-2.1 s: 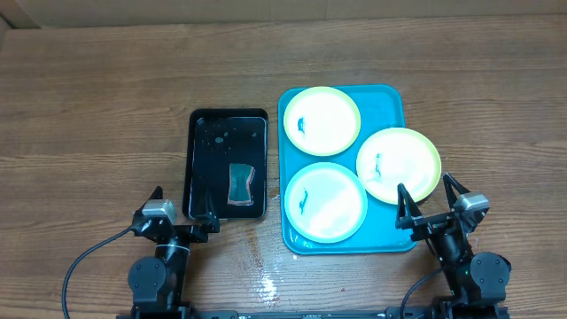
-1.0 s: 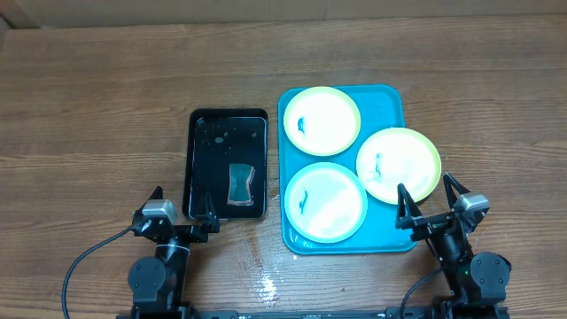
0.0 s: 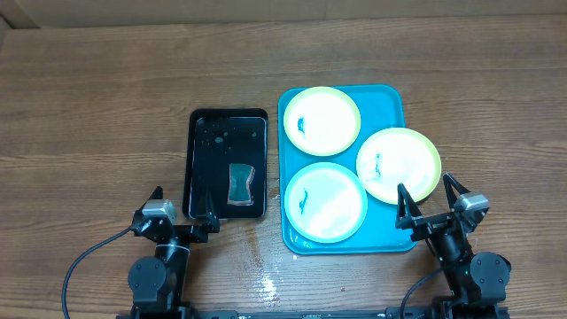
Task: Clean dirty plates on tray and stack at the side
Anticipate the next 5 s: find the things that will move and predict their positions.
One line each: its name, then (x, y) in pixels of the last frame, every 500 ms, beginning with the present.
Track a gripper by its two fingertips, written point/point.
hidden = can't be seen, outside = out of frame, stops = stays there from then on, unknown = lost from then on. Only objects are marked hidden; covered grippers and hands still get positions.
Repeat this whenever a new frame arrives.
robot's left gripper: (162, 189)/(206, 186) (165, 183)/(208, 183) (160, 168)/(206, 168) (173, 143)/(217, 129) (190, 164)/(223, 154) (171, 143)/(216, 140) (185, 147)/(227, 147) (214, 167)/(246, 161) (235, 184)/(247, 183) (230, 190)/(250, 188) (237, 193)/(237, 193)
robot's right gripper: (400, 185)/(443, 176) (397, 187)/(439, 176) (404, 184)/(449, 168) (404, 150)/(448, 152) (359, 194)/(390, 197) (357, 209)/(371, 212) (361, 204)/(364, 205) stops

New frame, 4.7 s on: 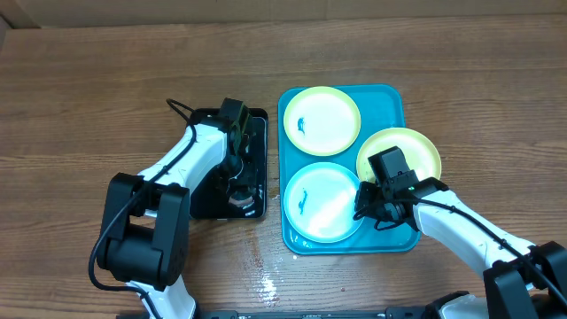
green sponge: (242, 187) (237, 176) (277, 176) (309, 181) (312, 198) (317, 201) (322, 204) (326, 205) (330, 205) (334, 205) (322, 210)
robot's left gripper: (238, 190)/(242, 190) (236, 178)/(236, 178) (237, 167)/(237, 167) (322, 193)/(322, 193) (300, 201)/(300, 201) (311, 192)/(311, 192) (330, 215)/(330, 215) (296, 210)/(296, 210) (284, 189)/(285, 189) (327, 204)/(328, 204) (315, 214)/(315, 214)

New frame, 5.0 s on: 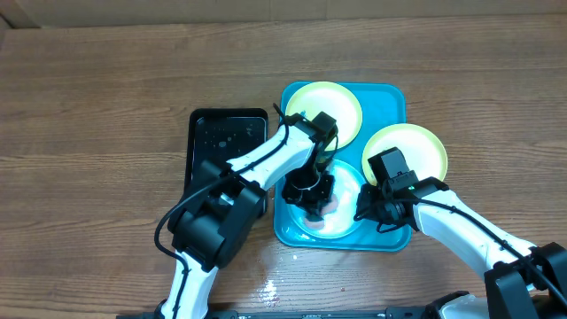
green sponge: (322, 210) (294, 197) (279, 182) (277, 163) (292, 168) (309, 181) (291, 171) (259, 172) (224, 176) stops
light blue plate: (326, 198) (318, 197) (321, 198) (321, 199) (322, 200) (322, 200) (322, 200) (322, 199) (322, 199) (313, 180) (273, 144)
robot's left gripper: (315, 214)/(315, 214) (281, 202)/(281, 202) (273, 185)/(273, 185) (264, 166)/(264, 166) (314, 172)/(314, 172) (306, 189)/(306, 189) (282, 176)/(282, 176) (262, 159)/(262, 159) (216, 177)/(233, 174) (188, 144)/(236, 132) (162, 134)/(215, 119)
robot's right gripper: (364, 208)/(369, 210) (357, 209)/(363, 211) (359, 210)/(365, 211) (361, 209)/(367, 210) (362, 208)/(367, 209) (362, 209)/(367, 210) (361, 209)/(366, 211) (361, 210)/(366, 212) (359, 209)/(368, 211) (366, 196)/(367, 196) (312, 136)/(312, 136)

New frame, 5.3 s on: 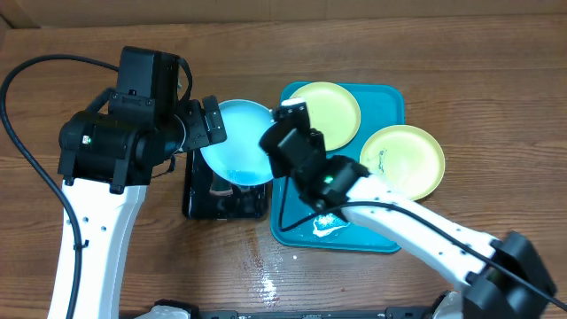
light blue plate: (242, 143) (241, 138) (239, 142) (241, 140) (246, 136) (300, 128) (428, 114) (503, 152) (480, 188) (462, 186) (462, 186)
robot's right gripper: (289, 137)/(289, 137) (289, 133)/(289, 133) (284, 138)/(284, 138) (285, 138)/(285, 138) (283, 136)/(283, 136) (317, 130)/(318, 130) (458, 134)/(458, 134) (524, 189)/(524, 190) (497, 225)/(497, 225) (458, 203)/(473, 221) (431, 163)/(451, 178)

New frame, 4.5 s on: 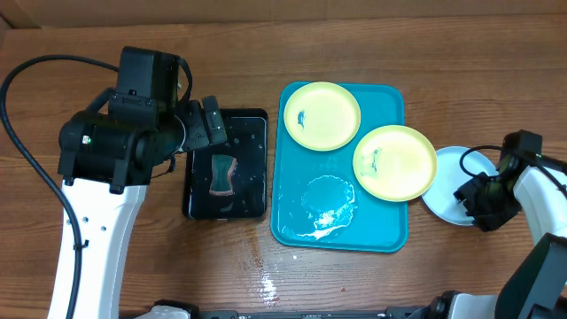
green sponge: (223, 175) (223, 175) (223, 175) (223, 175) (223, 175) (223, 175) (223, 175) (224, 176) (228, 174) (232, 158) (238, 158)
yellow plate: (395, 163) (394, 163) (394, 164) (365, 172) (331, 181) (332, 190) (332, 195) stops
robot's left gripper: (162, 136)/(215, 121) (162, 136)/(215, 121) (162, 136)/(215, 121) (162, 136)/(215, 121) (163, 133)/(216, 118) (188, 141)/(238, 129) (190, 154)/(240, 146) (208, 181)/(231, 177) (226, 187)/(226, 187) (227, 161)/(227, 161) (234, 166)/(234, 166)
robot's right gripper: (458, 203)/(473, 221) (431, 163)/(451, 178) (428, 178)/(428, 178) (401, 189)/(401, 189) (369, 195)/(369, 195) (373, 203)/(373, 203) (370, 182)/(379, 183) (375, 183)/(385, 185) (377, 184)/(388, 186) (399, 175)/(415, 183) (375, 190)/(390, 195)

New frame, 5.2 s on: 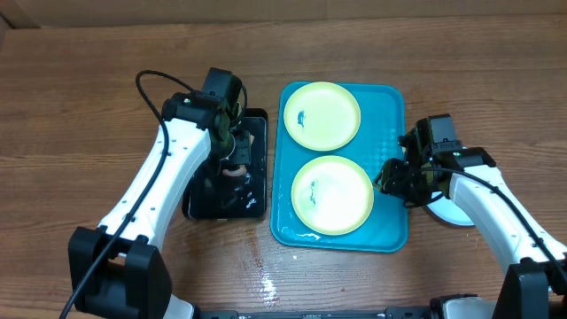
green sponge: (239, 157) (253, 154) (281, 149) (329, 186) (307, 184) (328, 186) (321, 194) (304, 194) (322, 186) (328, 197) (308, 196)
robot's left gripper: (234, 163)/(234, 163) (240, 164)/(241, 164) (280, 154)/(280, 154) (323, 193)/(323, 193) (300, 189)/(300, 189) (313, 185)/(314, 185) (325, 212)/(325, 212) (294, 200)/(294, 200) (313, 186)/(313, 186) (332, 209)/(332, 209) (296, 206)/(296, 206)
robot's right gripper: (375, 185)/(389, 189) (362, 201)/(372, 203) (371, 201)/(371, 202) (371, 202)/(371, 202) (370, 202)/(371, 202) (371, 204)/(371, 204) stops

